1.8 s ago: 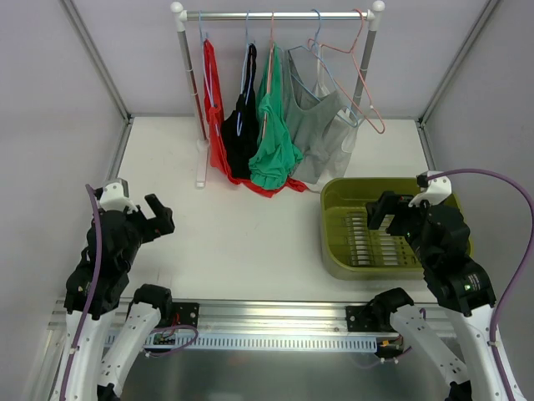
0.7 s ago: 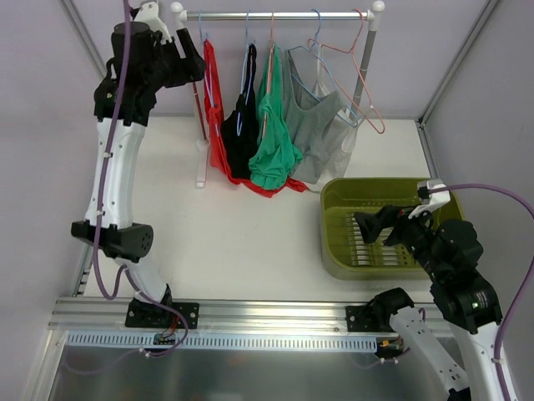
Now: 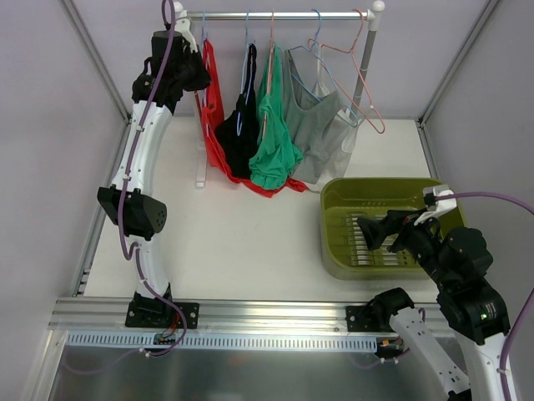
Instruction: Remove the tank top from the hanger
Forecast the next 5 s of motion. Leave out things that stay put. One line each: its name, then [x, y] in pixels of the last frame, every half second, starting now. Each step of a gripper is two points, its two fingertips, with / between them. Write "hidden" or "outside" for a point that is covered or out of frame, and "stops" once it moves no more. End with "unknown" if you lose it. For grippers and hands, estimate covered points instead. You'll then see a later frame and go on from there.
red tank top: [226, 142] [219, 150] [203, 157] [179, 183] [175, 217] [192, 234] [194, 231] [196, 226] [209, 225] [223, 233] [226, 239]
green tank top: [274, 134] [272, 136] [267, 139] [259, 143] stops
blue wire hanger: [205, 74] [183, 86] [148, 96] [131, 124] [155, 166] [189, 202] [193, 201] [174, 132] [187, 77] [192, 82] [192, 92]
blue wire hanger: [245, 75] [246, 75] [250, 75] [257, 74] stops
robot's left gripper: [210, 77]/[211, 77] [193, 64]/[194, 64] [159, 101]/[160, 101] [64, 111]/[65, 111] [175, 164]/[175, 164] [193, 202]/[193, 202] [199, 200]/[199, 200] [195, 168]/[195, 168] [193, 55]/[193, 55] [203, 91]/[204, 91] [196, 108]/[196, 108]
robot's right gripper: [360, 218]/[389, 211] [360, 218]/[389, 211] [354, 215]/[383, 207] [339, 203]/[365, 194] [285, 194]/[296, 180] [227, 168]/[236, 161] [242, 154]/[242, 154] [265, 151]/[265, 151] [288, 212]/[288, 211] [285, 235]/[285, 235] [269, 244]/[286, 230]

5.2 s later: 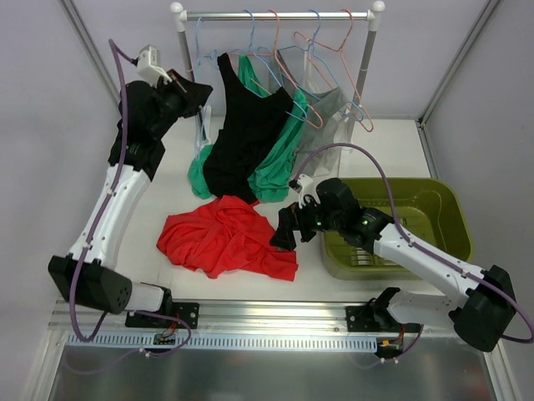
red tank top: [226, 239] [226, 239] [226, 239] [226, 239] [226, 239] [226, 239] [226, 239] [223, 242] [216, 246] [268, 147] [372, 189]
blue wire hanger: [201, 82] [207, 71] [212, 71] [198, 65] [199, 67] [204, 70] [203, 71] [208, 72] [210, 70] stops
robot's left gripper: [211, 86]/[211, 86] [212, 61]/[213, 61] [213, 75]/[213, 74] [200, 61]/[200, 61] [204, 71]/[204, 71] [200, 85]/[217, 82] [151, 128]/[182, 117] [121, 192]/[154, 181] [120, 226]/[154, 215] stops
robot's right gripper: [270, 242]/[287, 228] [272, 243]/[290, 229] [268, 245]/[285, 231] [263, 246]/[280, 233] [263, 246]/[280, 232] [261, 246]/[278, 233] [219, 241]/[237, 223] [219, 246]/[222, 242] [214, 223]/[214, 222] [300, 105]/[301, 105] [414, 141]/[415, 141]

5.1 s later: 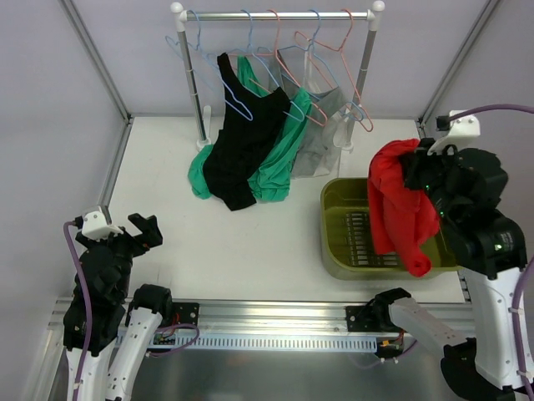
red tank top: [400, 203] [367, 222] stops
black tank top: [241, 138] [241, 138] [241, 138] [241, 138] [239, 139] [233, 138] [227, 139] [225, 170] [222, 195] [226, 203] [237, 189]
blue wire hanger: [256, 73] [256, 73] [256, 73] [256, 73] [254, 73] [245, 67] [238, 66] [226, 129] [208, 181] [207, 200] [212, 200]
robot's left gripper: [120, 226]/[153, 216] [140, 213]/[172, 205] [207, 122]/[240, 119] [258, 82]/[285, 77] [259, 69]/[272, 64] [258, 82]/[258, 82] [255, 73]/[255, 73] [249, 142]/[249, 142] [218, 215]/[218, 215] [213, 230]/[213, 231] [223, 223]/[223, 223]
robot's right gripper: [406, 154]/[407, 154] [374, 187]/[407, 193] [377, 179]/[409, 187] [344, 204]/[368, 205] [340, 205]/[362, 204] [337, 204]/[359, 203] [337, 202]/[359, 201] [327, 199]/[345, 190] [252, 177]/[264, 156] [233, 157]/[233, 157] [286, 119]/[286, 119]

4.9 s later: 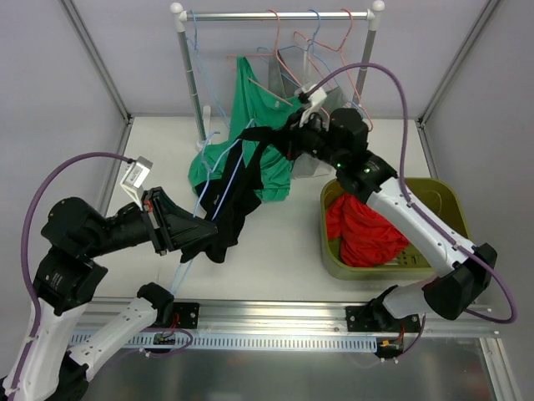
black tank top: [234, 193] [246, 184] [242, 207] [243, 226] [249, 236] stops
blue wire hanger: [206, 71] [207, 71] [206, 71] [206, 71] [206, 71] [206, 71] [206, 71] [203, 71] [203, 71] [196, 72] [195, 72]
blue wire hanger: [210, 200] [220, 190] [247, 125] [252, 79] [216, 99] [238, 132] [237, 79] [230, 64] [218, 68] [213, 67] [210, 72]
robot's left gripper: [217, 226]/[217, 226] [222, 221]/[222, 221] [252, 163]/[252, 163] [268, 117]/[268, 118] [240, 128]/[240, 128] [256, 147]/[256, 147] [254, 85]/[254, 85] [249, 72]/[249, 72] [237, 80]/[238, 78] [221, 76]/[240, 61] [164, 116]/[187, 115]
robot's right gripper: [266, 135]/[266, 135] [278, 117]/[278, 117] [271, 182]/[271, 182] [281, 232]/[281, 232] [263, 252]/[274, 234] [264, 247]/[279, 229] [264, 247]/[278, 229] [258, 249]/[273, 233] [250, 243]/[265, 227] [245, 233]/[265, 220] [237, 236]/[252, 225]

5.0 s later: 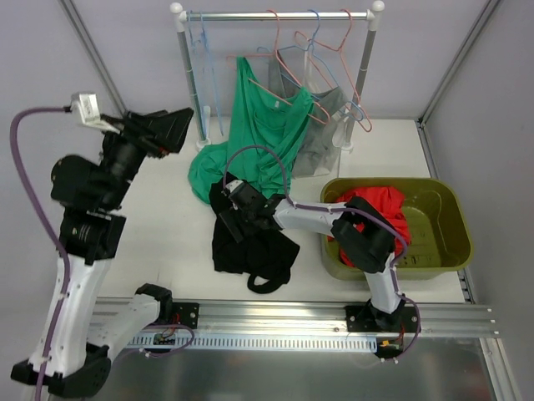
black tank top: [249, 236] [255, 239] [304, 138] [393, 185] [378, 221] [375, 224] stops
pink wire hanger: [279, 76] [279, 76] [279, 76] [279, 76] [279, 76] [279, 76] [279, 76] [279, 76] [277, 77] [268, 70] [268, 87]
robot's left gripper: [167, 110]/[190, 108] [150, 182]/[175, 185] [152, 216]/[181, 218] [145, 220]/[174, 218] [143, 217]/[172, 216] [177, 152]/[203, 151] [252, 92]/[281, 85] [280, 83]/[302, 73] [293, 82]/[294, 82] [283, 73]/[283, 72] [282, 96]/[283, 96]
robot's right gripper: [236, 236]/[253, 224] [248, 226]/[248, 226] [304, 118]/[305, 118] [412, 143]/[412, 143] [385, 199]/[387, 199] [383, 197]/[409, 214] [371, 185]/[399, 193] [354, 203]/[378, 204] [350, 206]/[373, 205] [348, 205]/[371, 204] [341, 205]/[362, 202]

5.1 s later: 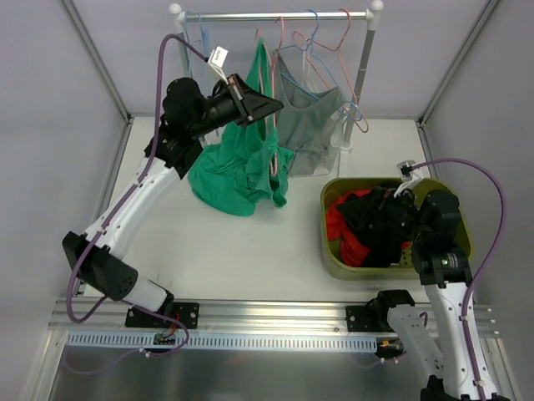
green tank top: [244, 153] [248, 173] [245, 203] [246, 199] [248, 199] [250, 217] [251, 224] stops
pink wire hanger: [270, 94] [238, 144] [232, 195] [235, 199] [237, 172] [265, 78] [253, 87] [260, 91] [259, 66] [256, 71] [255, 73]
robot's left gripper: [282, 102]/[282, 102] [239, 178]/[239, 179] [235, 219]/[235, 219] [236, 223]/[236, 223] [240, 206]/[240, 206] [272, 122]/[272, 122] [269, 112]/[270, 112] [276, 116]/[276, 116] [264, 66]/[264, 65] [264, 76]/[264, 76] [261, 83]/[262, 68]
robot's right gripper: [338, 204]/[357, 200] [291, 184]/[301, 167] [246, 159]/[252, 148] [270, 129]/[270, 129] [275, 124]/[275, 124] [304, 197]/[304, 197] [277, 222]/[294, 210] [284, 206]/[305, 198] [284, 206]/[305, 198] [284, 207]/[304, 199] [280, 210]/[300, 201]

